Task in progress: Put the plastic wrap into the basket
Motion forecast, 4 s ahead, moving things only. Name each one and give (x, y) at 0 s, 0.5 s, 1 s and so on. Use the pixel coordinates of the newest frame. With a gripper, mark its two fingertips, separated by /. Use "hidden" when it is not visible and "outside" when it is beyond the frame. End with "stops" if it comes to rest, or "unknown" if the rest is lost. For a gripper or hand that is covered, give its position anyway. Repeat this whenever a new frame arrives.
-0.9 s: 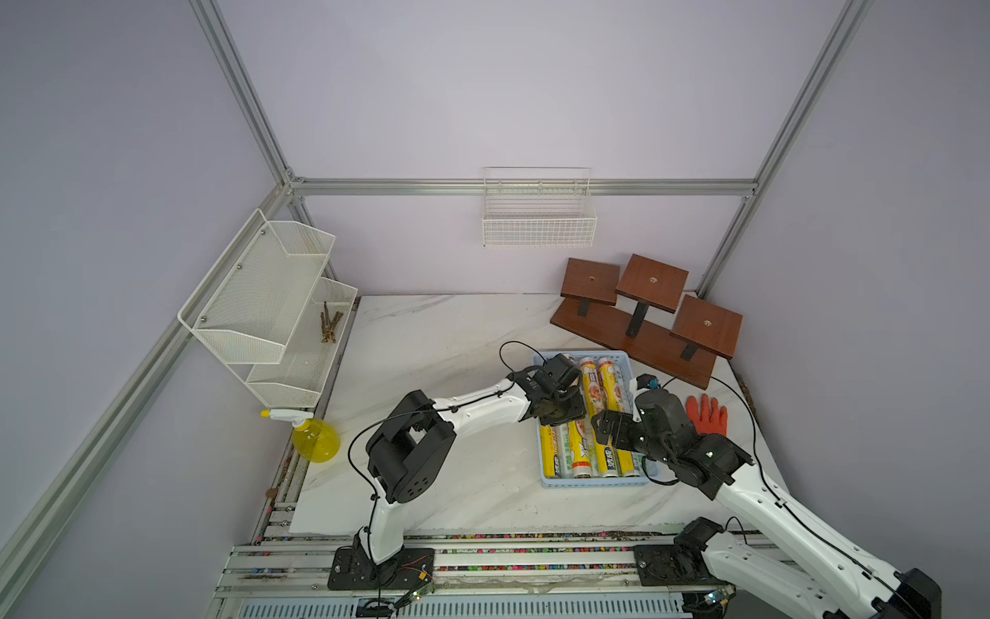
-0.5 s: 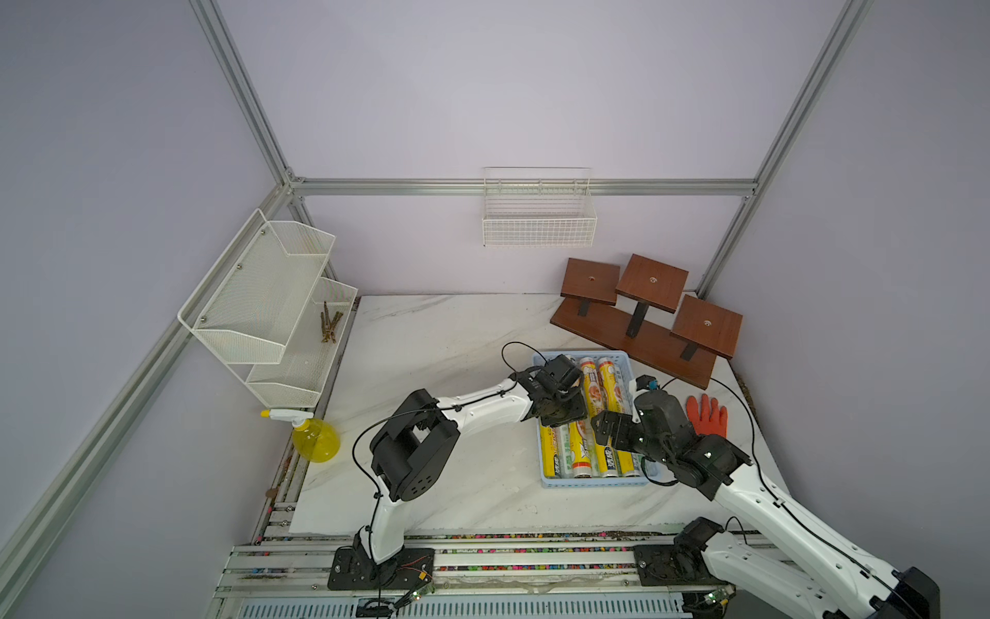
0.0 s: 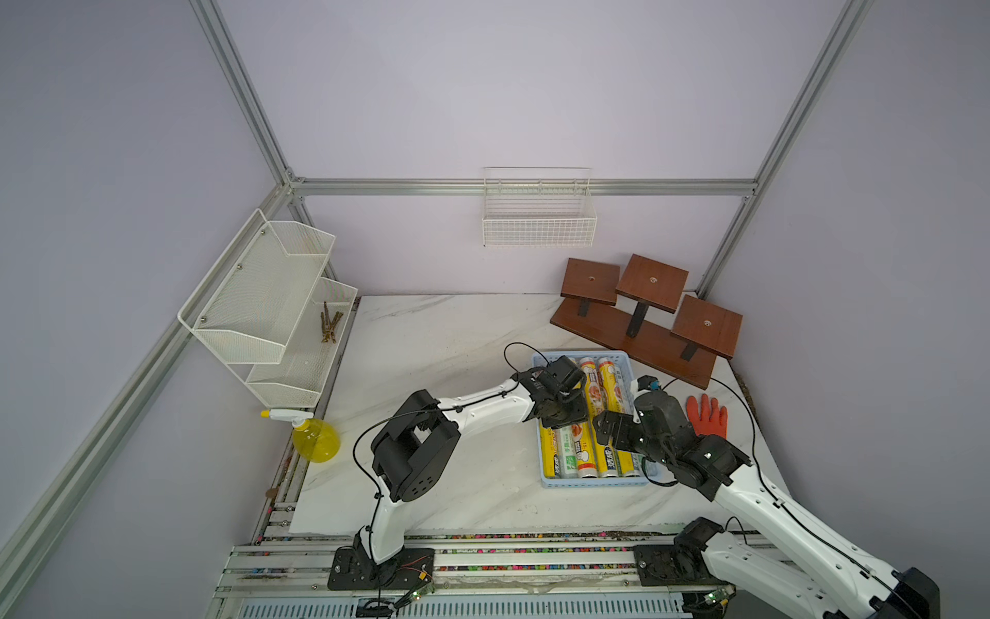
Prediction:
robot's left gripper: (572, 420)/(588, 416) (566, 419)/(587, 414) (543, 398)/(566, 397) (436, 372)/(471, 369) (369, 396)/(411, 385) (367, 398)/(407, 393) (375, 385)/(413, 381) stops
robot's right gripper: (595, 419)/(632, 427) (605, 411)/(644, 421) (646, 385)/(688, 401) (671, 362)/(717, 381) (664, 373)/(706, 388) (646, 372)/(686, 382) stops

